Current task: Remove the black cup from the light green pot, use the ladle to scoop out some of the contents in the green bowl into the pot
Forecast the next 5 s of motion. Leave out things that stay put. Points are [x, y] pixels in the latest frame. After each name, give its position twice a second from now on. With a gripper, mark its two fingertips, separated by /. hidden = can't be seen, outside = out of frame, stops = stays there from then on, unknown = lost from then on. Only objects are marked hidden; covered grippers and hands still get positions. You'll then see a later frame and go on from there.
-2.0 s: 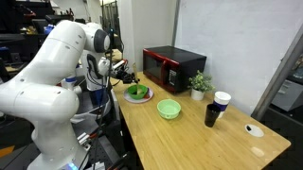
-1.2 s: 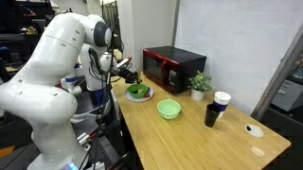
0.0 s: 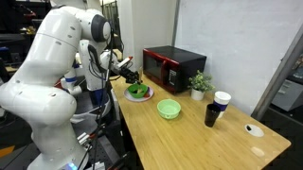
wooden ladle: [139, 80] [140, 81] [140, 82] [140, 82] [140, 83] [141, 84] stops

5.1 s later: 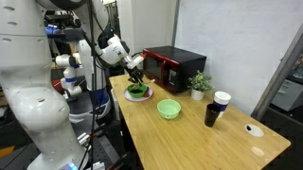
wooden ladle: [143, 84] [142, 82] [141, 81] [141, 82] [143, 86] [145, 88] [147, 88] [148, 89] stops
gripper: [143, 84]/[141, 85] [141, 81]/[139, 82] [141, 81]/[139, 82] [141, 81]/[139, 83] [142, 83]/[139, 85] [144, 86]/[141, 87] [147, 83]/[144, 85] [150, 85]/[147, 86] stops

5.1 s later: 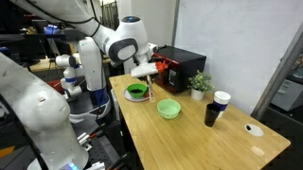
wooden ladle: [150, 87] [154, 83] [158, 83] [162, 88] [164, 95] [163, 99] [163, 100] [164, 101] [166, 101] [167, 102] [168, 103]
gripper: [152, 83]/[149, 84] [157, 78]/[153, 79] [161, 79]/[157, 80] [165, 85]/[162, 85] [169, 92]/[165, 92] [167, 97]/[163, 97] [166, 99]/[162, 99] [168, 100]/[164, 100] [171, 102]/[167, 102] [172, 103]/[168, 103] [172, 105]/[168, 106]

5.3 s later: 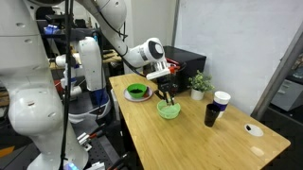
wooden ladle: [169, 103] [169, 102] [168, 102] [168, 100] [166, 99] [165, 97] [165, 95] [164, 93] [163, 90] [162, 87] [160, 85]
gripper: [173, 104]/[169, 105] [172, 103]/[169, 104] [171, 103]/[168, 105] [171, 101]/[168, 103] [169, 99]/[166, 102] [167, 98]/[164, 101] [168, 95]/[165, 98] [167, 93]/[165, 96] [166, 90]/[164, 94] [165, 88]/[163, 92] [164, 86]/[162, 89]

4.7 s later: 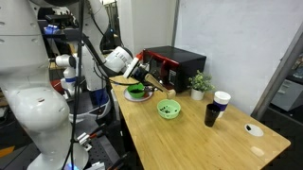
wooden ladle: [161, 86] [160, 84] [158, 82] [156, 81] [154, 80] [153, 79] [154, 79] [157, 82] [163, 86] [167, 84] [176, 83]
gripper: [165, 87]/[162, 91] [164, 85]/[161, 88] [162, 82]/[160, 86] [160, 81]/[158, 85] [158, 80]/[157, 84] [158, 79]/[156, 83] [157, 79]/[156, 82] [161, 83]/[158, 86] [165, 86]/[163, 88] [169, 84]/[165, 85] [178, 84]/[174, 85]

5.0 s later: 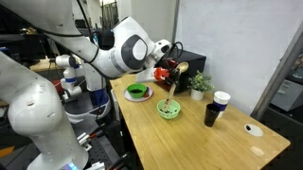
wooden ladle: [176, 83] [176, 86] [174, 85] [176, 87] [179, 93] [180, 98] [180, 103] [183, 108] [185, 116] [185, 121] [184, 124]
gripper: [178, 84]/[174, 85] [176, 88]/[173, 87] [173, 88]/[171, 85] [177, 92]/[174, 89] [179, 100]/[177, 97] [180, 105]/[177, 102] [180, 109]/[177, 106] [182, 113]/[180, 110] [184, 120]/[182, 117] [185, 124]/[183, 122] [186, 128]/[181, 122]

